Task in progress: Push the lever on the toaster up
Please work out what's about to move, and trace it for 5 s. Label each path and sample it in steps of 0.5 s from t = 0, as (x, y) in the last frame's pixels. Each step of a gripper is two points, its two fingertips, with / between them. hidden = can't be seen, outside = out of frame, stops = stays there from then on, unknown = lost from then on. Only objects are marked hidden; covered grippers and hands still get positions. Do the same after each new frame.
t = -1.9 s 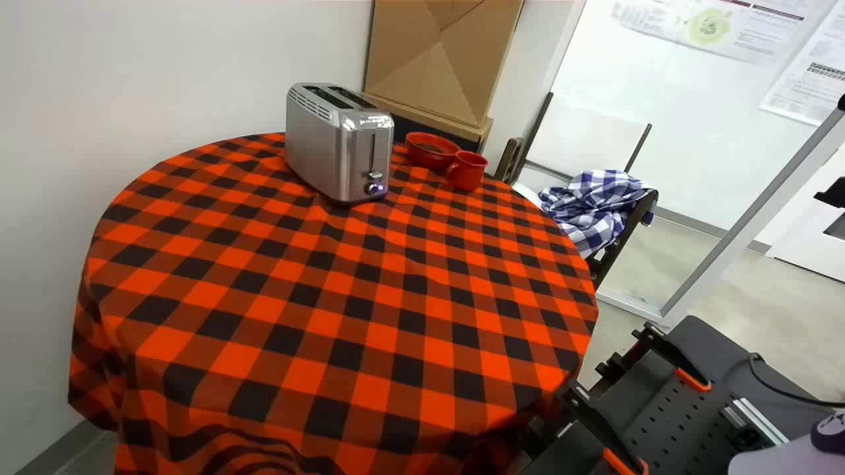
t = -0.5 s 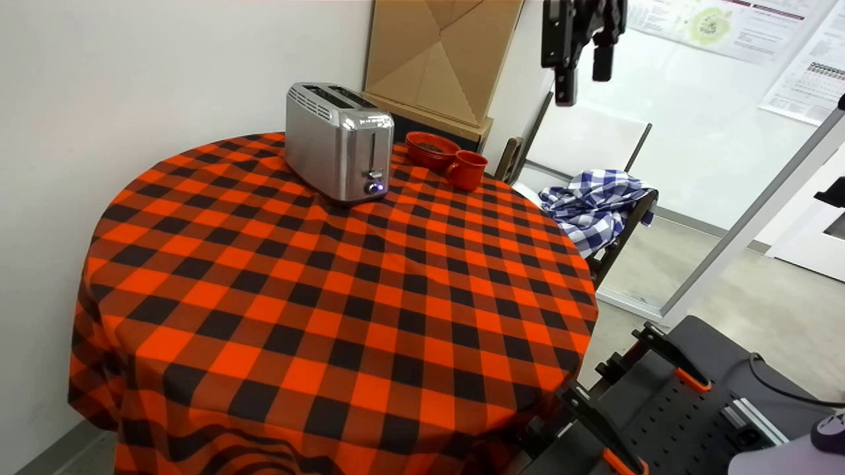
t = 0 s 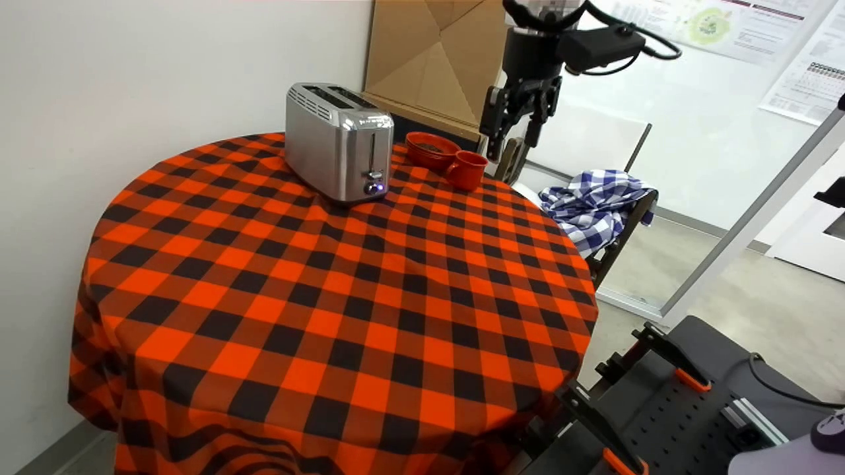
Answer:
gripper: (528, 145)/(494, 161) (501, 170)/(472, 189) (490, 175)/(466, 198) (482, 177)/(466, 203) (478, 174)/(463, 200) (478, 179)/(465, 206) (460, 187)/(444, 214) (456, 188)/(438, 214) (458, 187)/(439, 212) (448, 202)/(423, 227) (452, 211)/(427, 234)

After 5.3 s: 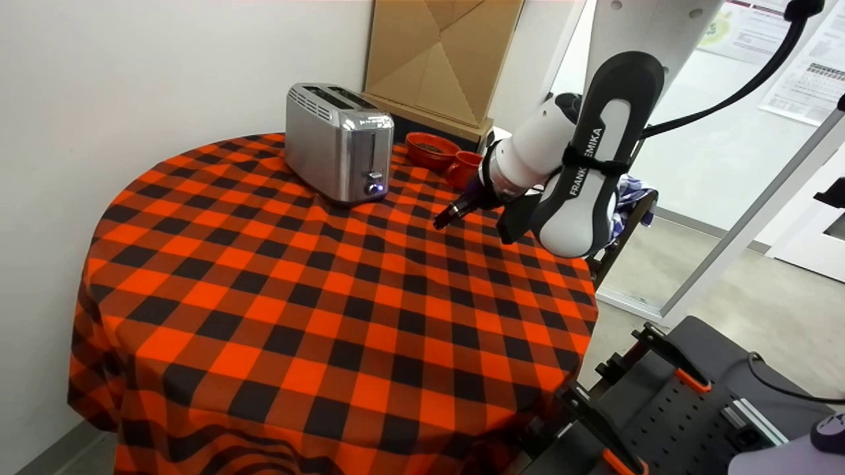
toaster lever: (375, 175) (375, 175) (375, 175) (375, 175) (375, 175) (375, 175) (375, 175) (375, 175) (376, 166) (378, 155) (379, 145)
gripper: (461, 210)/(435, 227) (452, 208)/(425, 218) (437, 188)/(410, 197) (425, 179)/(397, 188) (422, 175)/(394, 183) (415, 177)/(387, 186) (415, 185)/(387, 194) (413, 183)/(385, 191) (409, 188)/(380, 196) (416, 200)/(390, 211) (424, 179)/(401, 192)

